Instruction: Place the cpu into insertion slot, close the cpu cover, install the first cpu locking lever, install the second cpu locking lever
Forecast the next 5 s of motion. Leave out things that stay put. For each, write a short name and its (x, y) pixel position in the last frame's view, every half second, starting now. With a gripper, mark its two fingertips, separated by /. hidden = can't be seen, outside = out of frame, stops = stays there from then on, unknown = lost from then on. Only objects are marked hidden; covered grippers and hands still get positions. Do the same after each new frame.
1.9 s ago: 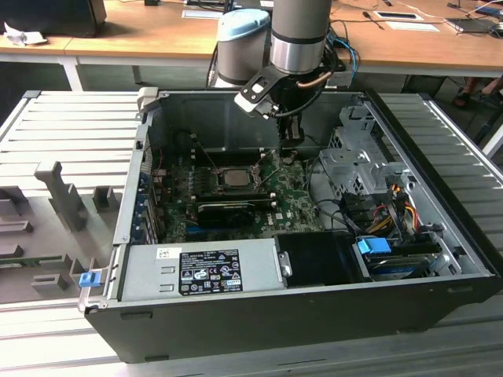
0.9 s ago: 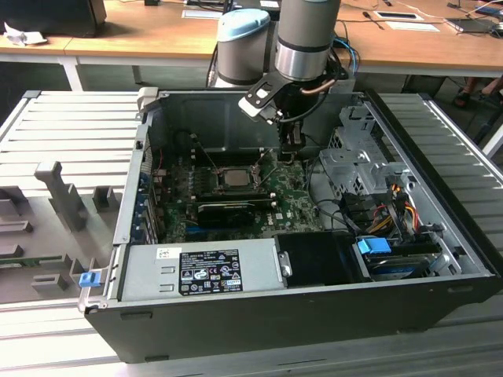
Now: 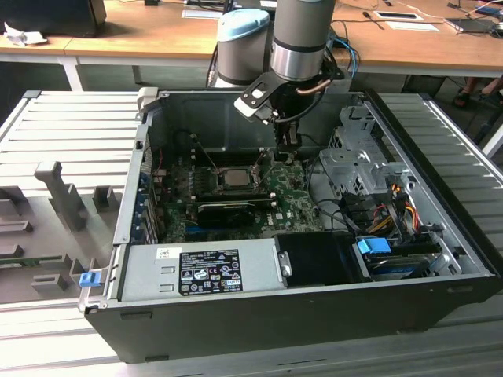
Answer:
metal CPU cover: (265, 167) (263, 166) (262, 166) (258, 165) (250, 169) (238, 176) stops
gripper: (281, 160)/(281, 160) (279, 160)/(279, 160) (275, 161)/(275, 160) (273, 161)/(273, 160) (269, 161)/(269, 161) (262, 161)/(262, 161) (258, 162)/(258, 162) (252, 165)/(252, 165) (241, 169)/(241, 169) stops

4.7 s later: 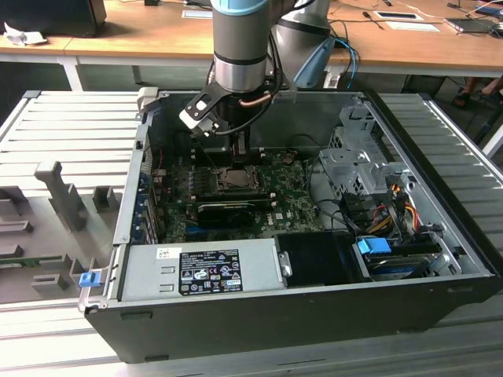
gripper: (238, 169)/(238, 169) (238, 168)/(238, 168) (238, 160)/(238, 159) (238, 153)/(238, 153) stops

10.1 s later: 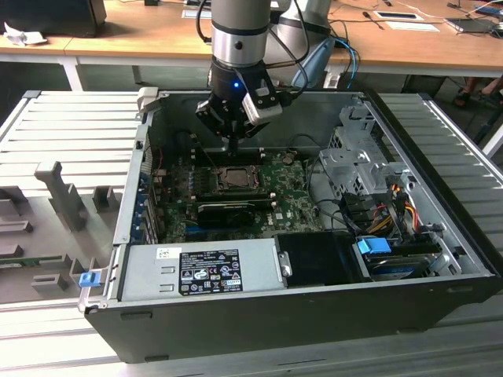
metal CPU locking lever: (207, 156) (207, 156) (207, 156) (207, 156) (207, 156) (207, 156) (209, 156) (211, 155) (221, 155) (233, 160) (233, 160)
gripper: (233, 153)/(233, 153) (231, 153)/(230, 153) (226, 154)/(226, 154) (210, 156)/(209, 156) (194, 156)/(194, 156) (194, 152)/(194, 152) (197, 150)/(197, 150) (204, 149)/(204, 149) (216, 149)/(216, 149) (227, 148)/(226, 148) (229, 152)/(228, 152)

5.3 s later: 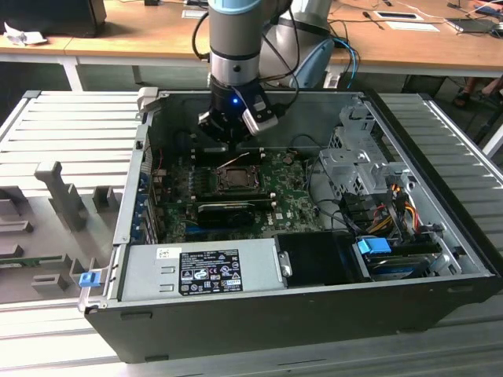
gripper: (232, 155)/(231, 155) (234, 157)/(233, 157) (236, 157)/(236, 157) (238, 157)/(238, 157) (241, 158)/(240, 158) (242, 160)/(242, 160) (243, 161)/(243, 161) stops

